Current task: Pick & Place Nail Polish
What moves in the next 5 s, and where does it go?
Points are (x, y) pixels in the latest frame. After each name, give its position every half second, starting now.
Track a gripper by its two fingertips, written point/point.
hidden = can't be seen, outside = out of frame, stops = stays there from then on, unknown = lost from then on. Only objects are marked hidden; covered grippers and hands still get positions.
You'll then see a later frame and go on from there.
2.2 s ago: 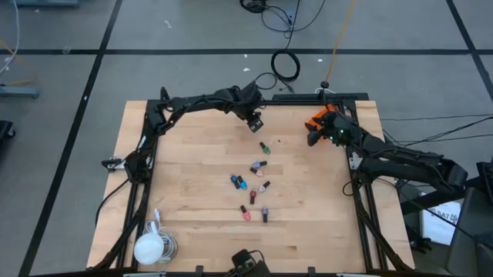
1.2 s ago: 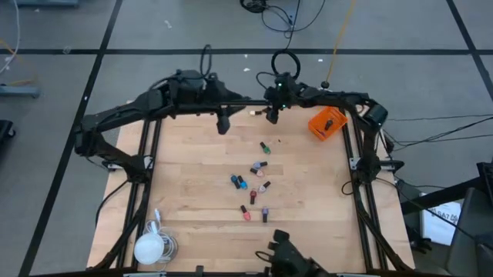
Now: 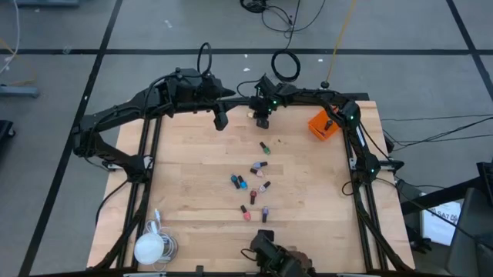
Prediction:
pale yellow nail polish bottle: (253, 115) (265, 127) (278, 151) (302, 181) (334, 215) (344, 220) (330, 218) (290, 193) (288, 173) (299, 155) (312, 145)
robot's left gripper: (236, 92)/(240, 101) (237, 99)/(240, 107) (249, 123)/(251, 132) (245, 130)/(248, 138) stops
robot's right gripper: (259, 118)/(259, 117) (259, 123)/(259, 121) (283, 155)/(283, 153) (291, 191)/(289, 189) (336, 221)/(333, 218) (345, 223)/(342, 221) (328, 222)/(325, 220) (288, 193)/(288, 190) (286, 176)/(286, 174) (300, 156)/(301, 154) (312, 145)/(313, 143)

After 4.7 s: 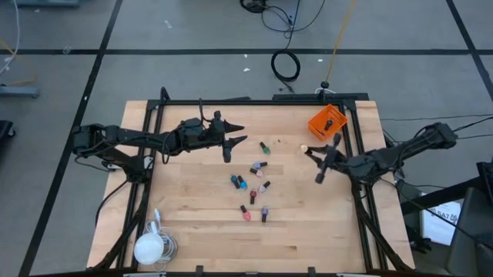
pale yellow nail polish bottle: (306, 149) (316, 142) (317, 143) (316, 153) (331, 174) (357, 185) (355, 183) (343, 158) (331, 125) (328, 127) (325, 129)
robot's right gripper: (306, 150)/(307, 148) (315, 143)/(316, 141) (318, 142)/(320, 140) (312, 156)/(313, 154) (319, 180)/(318, 178) (352, 195)/(350, 192) (352, 195)/(349, 192) (319, 137)/(320, 135) (328, 130)/(330, 129) (326, 128)/(328, 127) (327, 131)/(332, 130)

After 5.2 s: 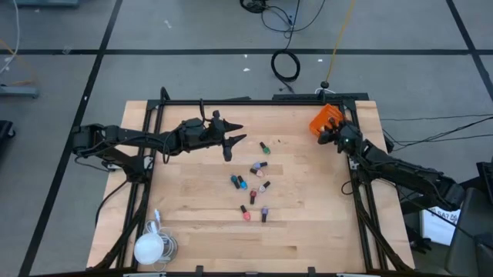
robot's left gripper: (245, 126)/(247, 134) (244, 144)/(245, 152) (235, 175)/(235, 184) (242, 186)/(242, 194) (239, 190)/(239, 198) (223, 168)/(224, 176) (230, 174)/(232, 181) (234, 174)/(237, 182) (232, 175)/(234, 181) (231, 175)/(232, 177) (255, 160)/(255, 162)
robot's right gripper: (326, 129)/(333, 128) (307, 134)/(307, 129) (303, 150)/(302, 143) stops

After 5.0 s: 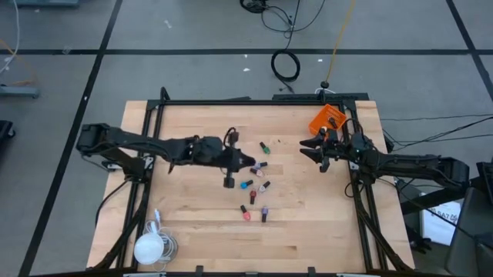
teal nail polish bottle: hidden hidden hidden hidden hidden hidden (272, 155) (289, 176) (310, 202) (317, 213) (316, 212)
robot's left gripper: (255, 160)/(255, 162) (272, 152)/(272, 154) (279, 149)/(279, 151) (279, 151)/(279, 153) (279, 151)/(279, 153) (279, 151)/(278, 153) (277, 146)/(276, 151) (271, 143)/(270, 148) (270, 138)/(269, 143) stops
robot's right gripper: (300, 151)/(299, 145) (293, 155)/(294, 148) (276, 156)/(278, 147) (266, 156)/(269, 141) (264, 156)/(266, 144) (265, 155)/(265, 150) (264, 157)/(265, 152) (267, 162)/(267, 157) (323, 221)/(317, 219) (319, 222)/(313, 219) (319, 222)/(313, 219)

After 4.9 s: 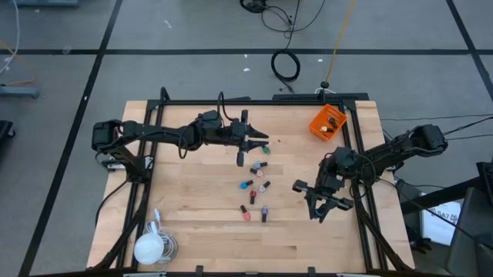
teal nail polish bottle: (317, 213) (308, 209) (278, 168) hidden hidden hidden hidden hidden (323, 130) stops
robot's left gripper: (270, 137)/(269, 142) (270, 137)/(269, 142) (270, 138)/(269, 142) (269, 139)/(269, 144) (269, 139)/(269, 144) (269, 138)/(269, 142) (269, 138)/(269, 142) (267, 143)/(267, 147) (265, 149)/(266, 152) stops
robot's right gripper: (319, 222)/(313, 219) (306, 216)/(300, 213) (272, 171)/(272, 166) (294, 135)/(296, 132) (322, 122)/(326, 121) (321, 124)/(329, 121) (304, 122)/(310, 116) (293, 156)/(291, 145) (276, 163)/(278, 152) (262, 166)/(263, 155) (262, 169)/(262, 161)

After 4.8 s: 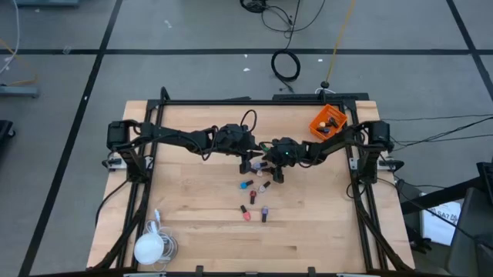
lavender nail polish bottle: (260, 165) (261, 164) (265, 160) (273, 149) (273, 147) (270, 147) stops
robot's left gripper: (263, 150)/(263, 154) (263, 150)/(263, 154) (264, 149)/(264, 153) (264, 145)/(266, 149) (263, 141)/(269, 150) (268, 145)/(272, 154) (270, 146)/(274, 155) (273, 148)/(277, 156) (274, 147)/(277, 155) (274, 150)/(276, 152) (274, 146)/(275, 148)
robot's right gripper: (261, 169)/(261, 160) (263, 168)/(263, 163) (264, 161)/(264, 159) (277, 150)/(277, 148) (273, 150)/(274, 147) (271, 147)/(272, 145) (269, 150)/(270, 147) (269, 152)/(269, 149) stops

